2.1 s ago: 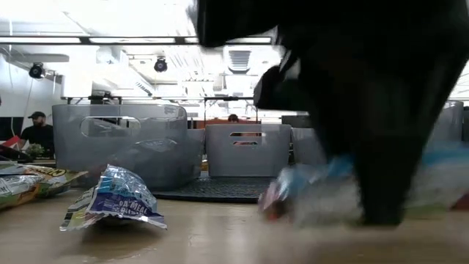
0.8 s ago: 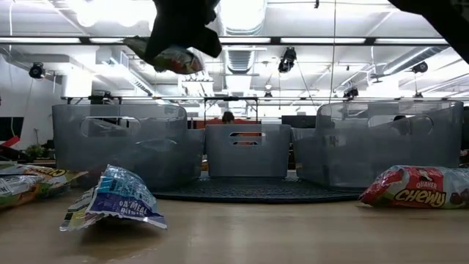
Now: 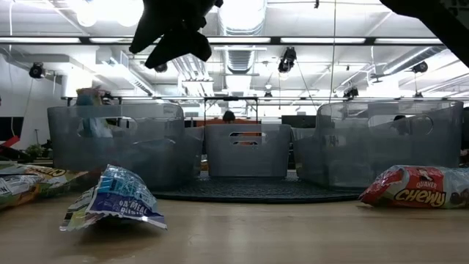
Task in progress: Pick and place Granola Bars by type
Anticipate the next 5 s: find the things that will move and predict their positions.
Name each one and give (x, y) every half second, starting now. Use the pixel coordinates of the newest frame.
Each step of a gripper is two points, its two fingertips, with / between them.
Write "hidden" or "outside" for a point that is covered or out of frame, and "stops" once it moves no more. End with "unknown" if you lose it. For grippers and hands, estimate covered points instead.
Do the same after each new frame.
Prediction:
red and blue Chewy granola bar: (95, 121) (94, 150) stops
robot's left gripper: outside outside outside outside (100, 32)/(100, 32) (103, 85)/(103, 85) (103, 122)/(103, 122) (109, 134)/(109, 134) (110, 144)/(110, 144) (107, 160)/(107, 160) (96, 171)/(96, 171)
robot's right gripper: (136, 51)/(148, 65) (131, 20)/(141, 36) outside outside outside stops

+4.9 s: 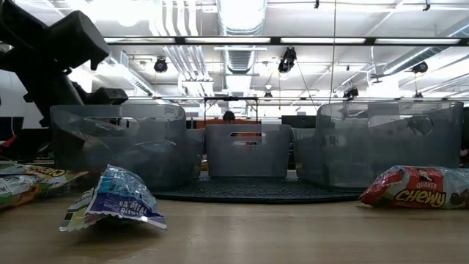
red Chewy granola bar: hidden hidden hidden hidden hidden hidden hidden hidden hidden (70, 159) (111, 108)
robot's left gripper: (100, 169)/(100, 169) (76, 167)/(76, 167) (96, 109)/(96, 109) (78, 111)/(83, 110) (63, 119)/(72, 118) (79, 145)/(94, 142) (84, 156)/(100, 152) (84, 164)/(100, 162) (74, 177)/(87, 178) (83, 169)/(85, 168) (120, 117)/(122, 116)

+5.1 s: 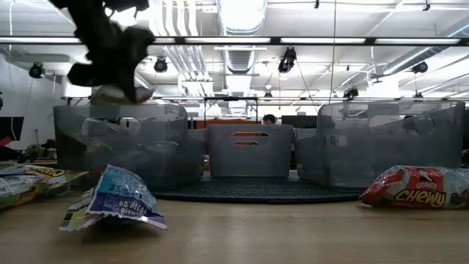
red Chewy granola bar: (122, 95) (153, 80) (157, 109) (149, 137) (147, 143) stops
robot's left gripper: (134, 102)/(136, 101) (165, 90)/(167, 88) (165, 116)/(170, 109) (163, 113)/(174, 95) (185, 17)/(185, 16) outside outside outside outside outside outside
robot's right gripper: outside outside outside outside outside outside outside outside outside outside (353, 1)/(306, 43)

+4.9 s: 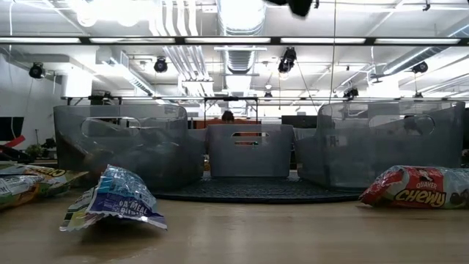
red Quaker Chewy granola bar: (429, 188) (429, 188) (429, 188) (429, 188) (424, 187) (420, 176) (393, 99) (321, 21) (214, 5) (174, 31) (141, 82)
translucent gray plastic bin: (383, 145) (383, 145) (388, 145) (393, 146) stops
robot's right gripper: outside/(305, 18) (372, 86)/(323, 108) (405, 150)/(350, 157) (427, 188)/(365, 186) (430, 206)/(382, 201) (400, 197)/(389, 196) (358, 108)/(348, 113) outside outside (160, 9)/(162, 12) (138, 42)/(142, 48)

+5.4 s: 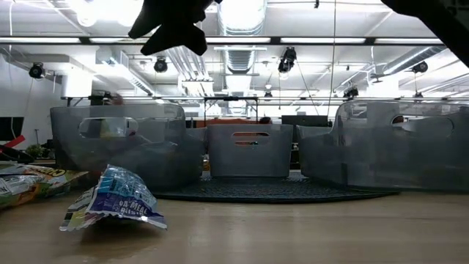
red Quaker Chewy granola bar: (114, 123) (117, 142) stops
robot's left gripper: outside outside outside outside outside outside outside (153, 16)/(158, 9) (145, 53)/(145, 49) (152, 87)/(163, 84) (139, 117)/(155, 119)
robot's right gripper: (135, 36)/(144, 50) (150, 18)/(159, 33) outside outside outside outside outside outside outside outside (298, 1)/(298, 1)

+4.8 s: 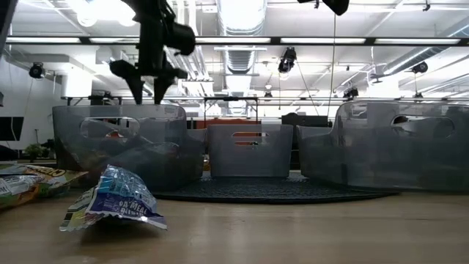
blue and purple granola bar: hidden hidden hidden hidden hidden hidden hidden (178, 58) (213, 59) (239, 65) (243, 90)
robot's left gripper: (140, 106)/(155, 108) (130, 137)/(148, 140) (125, 158)/(144, 157) (118, 169)/(138, 168) (118, 172)/(131, 171) (129, 167)/(135, 167) (157, 120)/(162, 118) (190, 68)/(193, 64) (222, 66)/(224, 61) (251, 61)/(253, 55) (254, 83)/(256, 79)

